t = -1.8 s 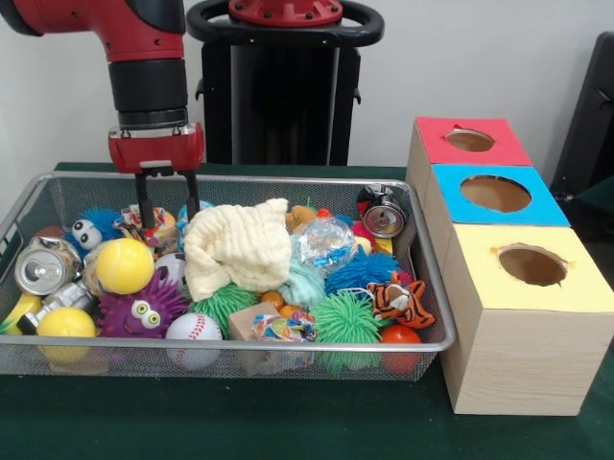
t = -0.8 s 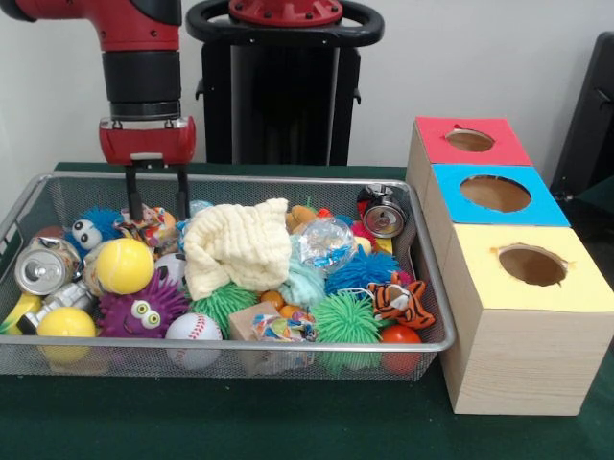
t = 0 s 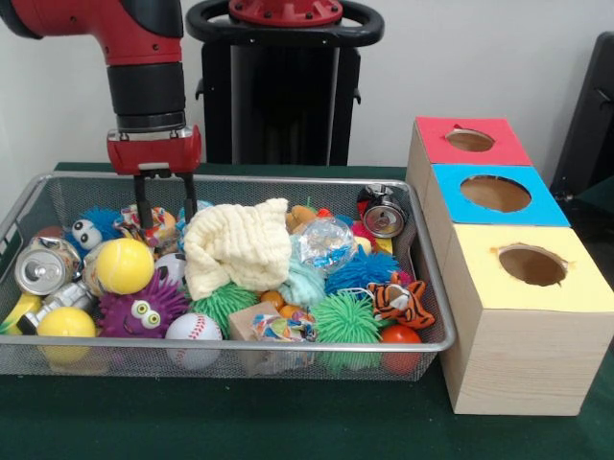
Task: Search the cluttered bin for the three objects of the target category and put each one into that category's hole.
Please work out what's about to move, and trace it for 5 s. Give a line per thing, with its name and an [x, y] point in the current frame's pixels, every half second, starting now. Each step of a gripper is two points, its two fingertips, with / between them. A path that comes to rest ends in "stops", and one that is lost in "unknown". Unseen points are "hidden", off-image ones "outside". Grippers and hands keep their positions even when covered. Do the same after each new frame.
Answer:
gripper: [186, 225]/[152, 228] [173, 216]/[139, 217] [153, 200]/[118, 199] [159, 203]/[124, 203] [183, 215]/[150, 217] [183, 216]/[150, 218] [172, 213]/[140, 214] [154, 205]/[122, 204] [143, 199]/[112, 197] [138, 200]/[108, 198] [127, 205]/[96, 203]

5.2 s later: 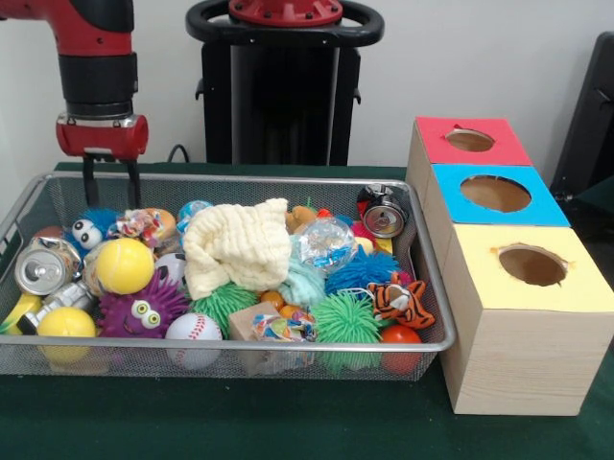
crumpled polka-dot paper: [137, 228] [140, 228] [150, 231] [167, 235] [167, 235] [159, 231] [155, 231] [152, 231] [149, 230] [126, 216] [134, 213]
gripper: [129, 209]/[99, 208] [148, 216]/[117, 217] [165, 219]/[134, 221] [187, 222]/[155, 224] [185, 221]/[153, 223] [176, 218]/[144, 219] [163, 215]/[140, 216] [148, 214]/[148, 214] [141, 212]/[141, 212] [110, 194]/[110, 194] [125, 191]/[125, 191]

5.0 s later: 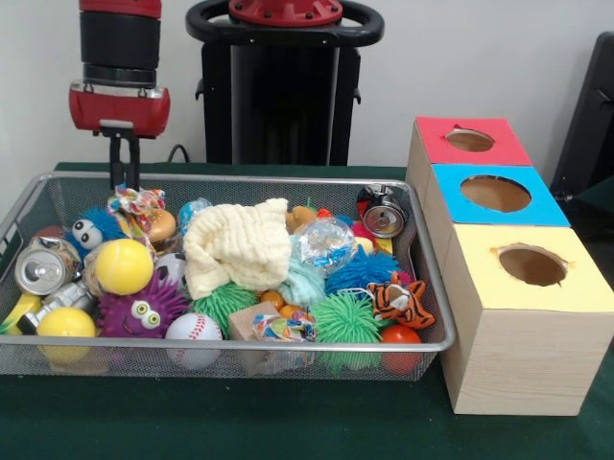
crumpled polka-dot paper: [134, 213] [177, 230] [204, 239] [221, 237] [236, 223] [251, 213] [281, 212] [295, 209] [309, 197] [318, 191] [325, 192]
cream knitted cloth: [237, 246] [242, 248] [248, 250] [255, 252] [254, 251] [247, 249] stops
gripper: [129, 191]/[129, 191] [190, 202]/[190, 202] [221, 210]/[221, 210] [245, 212]/[245, 212] [251, 192]/[251, 192] [257, 177]/[257, 177] [272, 175]/[272, 175] [292, 174]/[292, 174] [305, 159]/[305, 159] [311, 152]/[311, 152] [315, 152]/[315, 152]

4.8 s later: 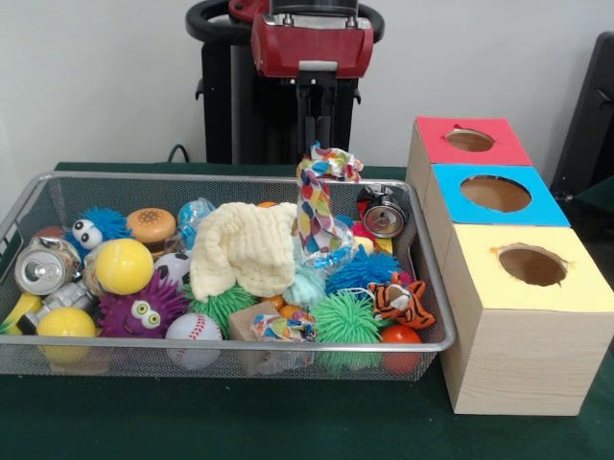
crumpled polka-dot paper: [322, 192] [329, 194] [353, 195] [409, 195] [473, 203] [496, 210] [521, 217] [537, 214] [536, 214] [535, 217] [540, 225]
gripper: [314, 152]/[314, 152] [320, 152]/[320, 152] [342, 153]/[342, 153] [405, 153]/[405, 153] [467, 165]/[467, 165] [504, 174]/[504, 174] [524, 176]/[524, 176] [532, 172]/[532, 172] [530, 172]/[530, 172] [528, 173]/[528, 173] [538, 187]/[538, 187]

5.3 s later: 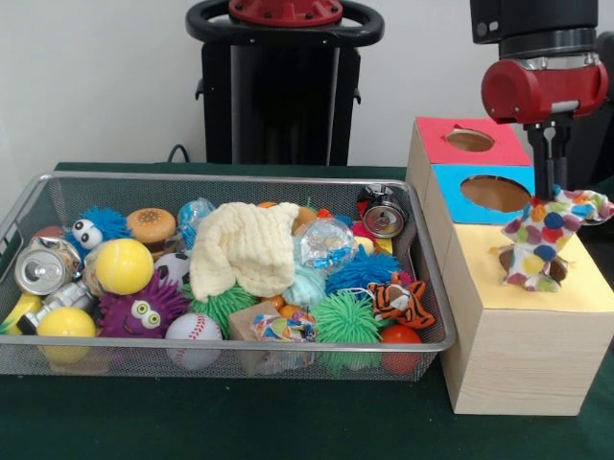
crumpled polka-dot paper: [549, 233] [557, 246] [561, 257] [558, 264] [549, 264] [530, 262] [521, 262] [518, 260] [517, 261] [516, 267] [515, 268]
gripper: [554, 198]/[554, 198] [567, 214]/[567, 214] [567, 230]/[567, 230] [564, 237]/[564, 237] [548, 237]/[548, 237] [523, 234]/[523, 234] [511, 233]/[511, 233] [506, 233]/[506, 233] [508, 231]/[508, 231] [503, 242]/[503, 242] [503, 246]/[503, 246]

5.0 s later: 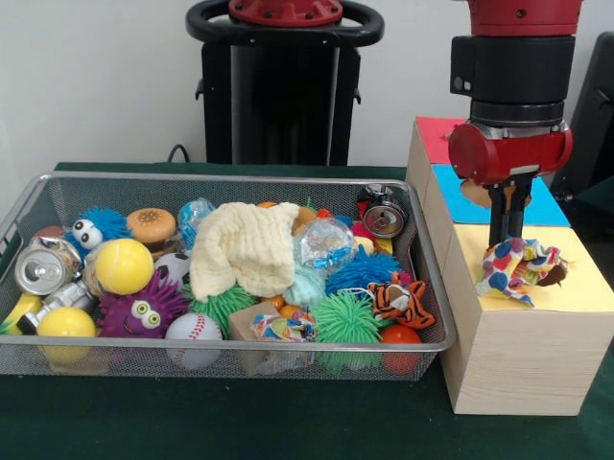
crumpled polka-dot paper: [515, 268] [517, 268] [518, 267] [519, 265] [523, 265] [534, 263] [538, 263] [538, 263] [537, 265] [536, 269] [530, 273]
gripper: [503, 246]/[503, 246] [507, 245]/[507, 245] [509, 248]/[509, 248] [505, 256]/[505, 256] [515, 254]/[515, 254] [529, 251]/[529, 251] [537, 250]/[537, 250] [537, 251]/[537, 251] [535, 253]/[535, 253] [531, 269]/[531, 269] [520, 306]/[520, 306]

